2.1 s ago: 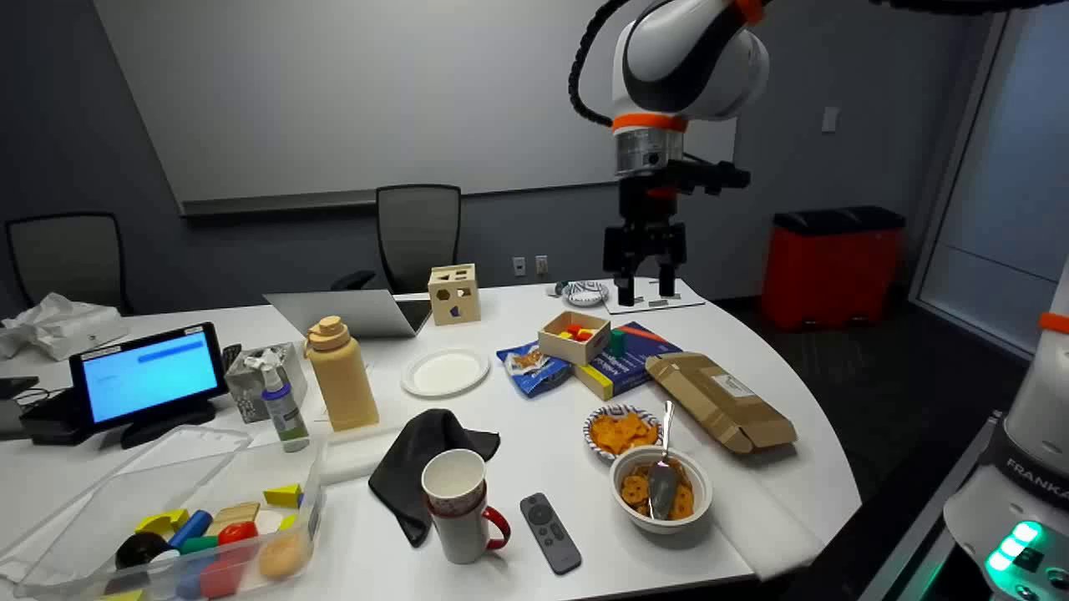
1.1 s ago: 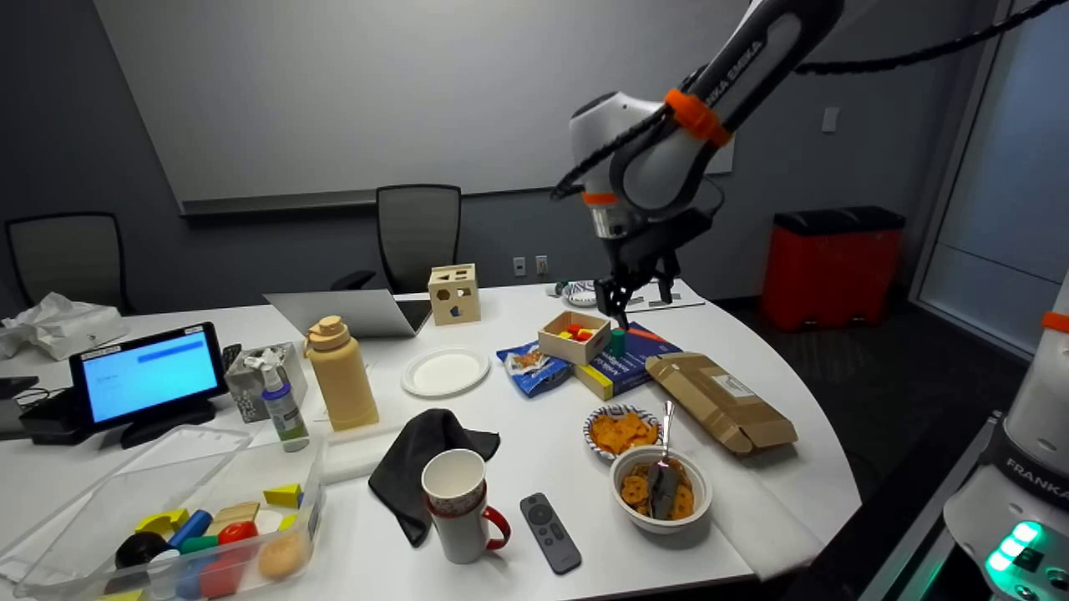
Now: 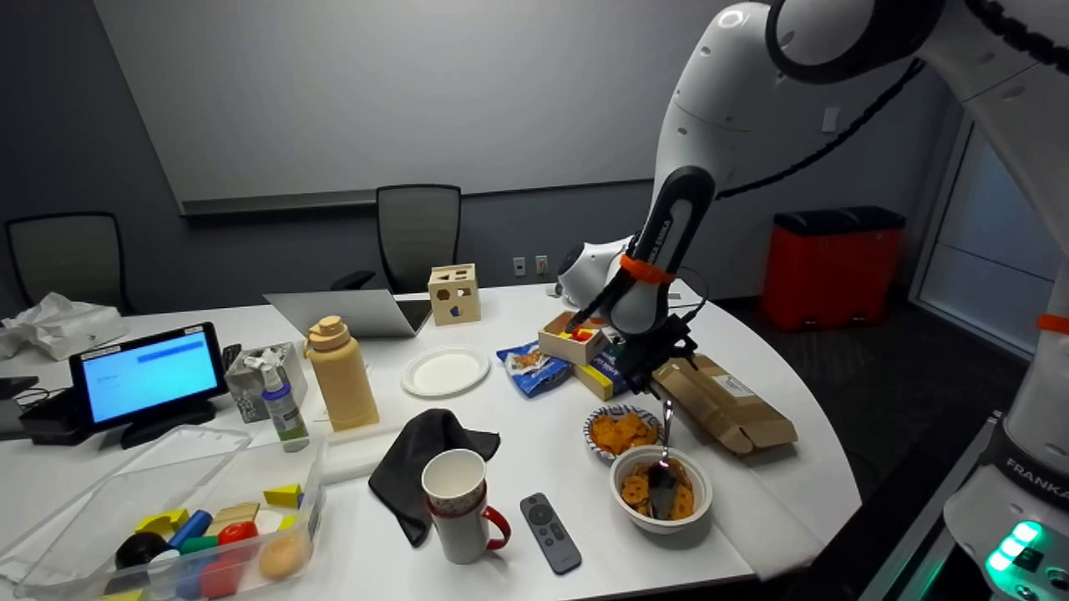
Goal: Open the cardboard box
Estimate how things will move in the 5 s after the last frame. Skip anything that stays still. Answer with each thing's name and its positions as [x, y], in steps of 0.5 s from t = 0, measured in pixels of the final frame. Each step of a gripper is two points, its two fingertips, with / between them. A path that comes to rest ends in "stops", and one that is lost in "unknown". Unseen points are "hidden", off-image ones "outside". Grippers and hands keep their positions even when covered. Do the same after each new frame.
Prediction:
gripper: [693, 367]/[659, 394] [707, 380]/[676, 409] [714, 374]/[686, 405] [720, 363]/[696, 398] [720, 353]/[698, 389] [714, 335]/[689, 370] [724, 319]/[697, 354] [717, 346]/[682, 372] [703, 380]/[665, 400] [715, 391]/[678, 414] [734, 375]/[702, 405]

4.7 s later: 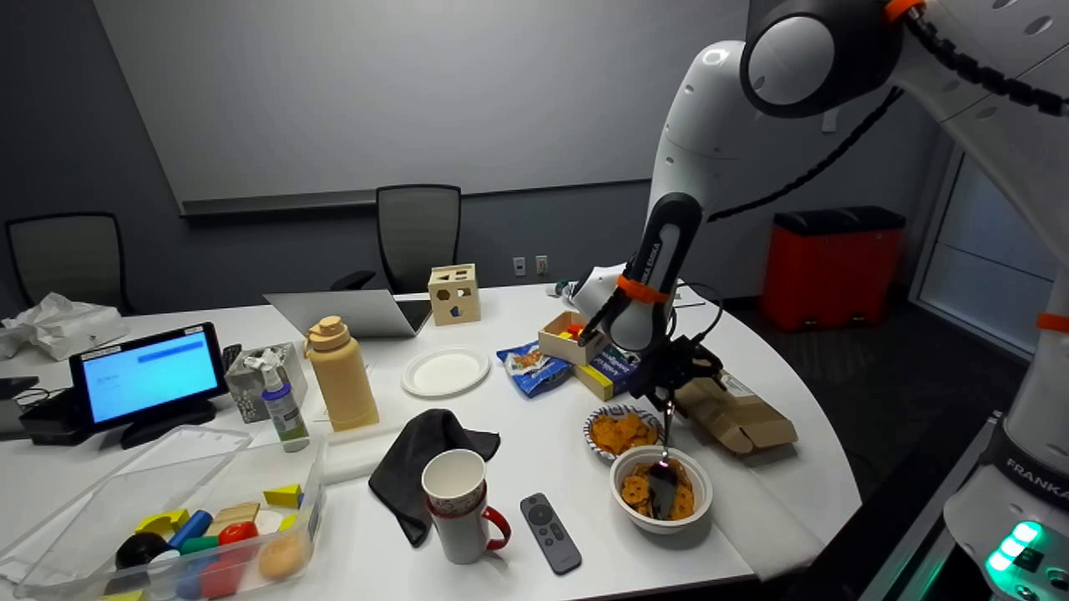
brown cardboard box: [722, 402] [725, 402] [727, 401] [728, 398] [735, 392] [746, 391] [756, 391] [752, 393] [744, 397] [737, 399] [733, 398]
gripper: [723, 388]/[687, 413] [737, 368]/[707, 399] [743, 348]/[714, 382] [758, 331]/[729, 364] [780, 313]/[750, 344] [808, 312]/[775, 341] [842, 322]/[807, 346] [825, 358]/[785, 369] [807, 381]/[766, 383] [784, 389]/[745, 385] [782, 394]/[745, 387]

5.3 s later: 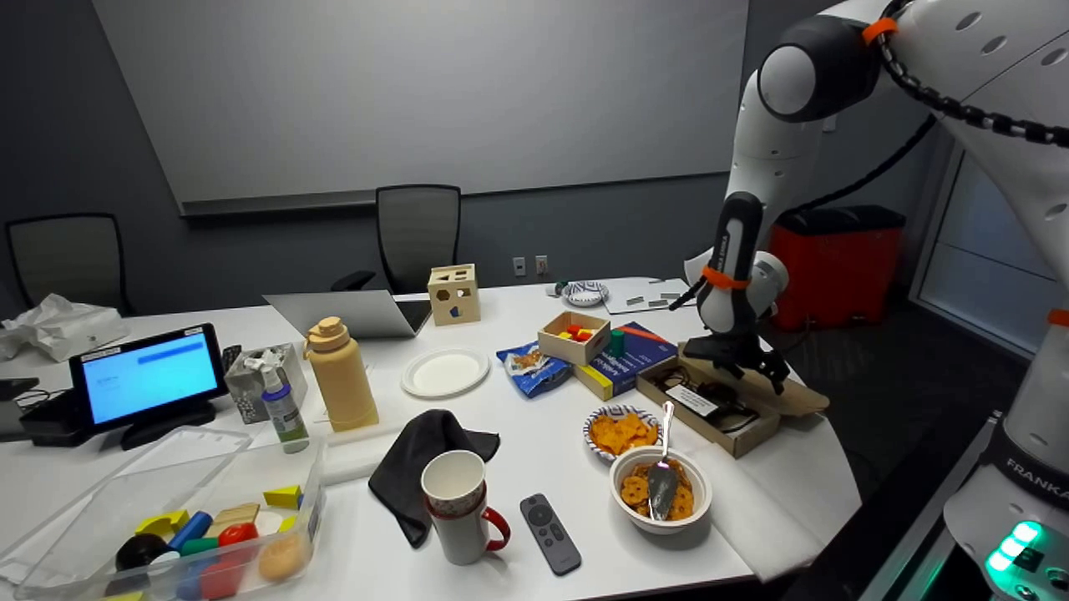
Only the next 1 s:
gripper: [780, 391]/[743, 385] [764, 355]/[726, 355] [722, 316]/[683, 314]

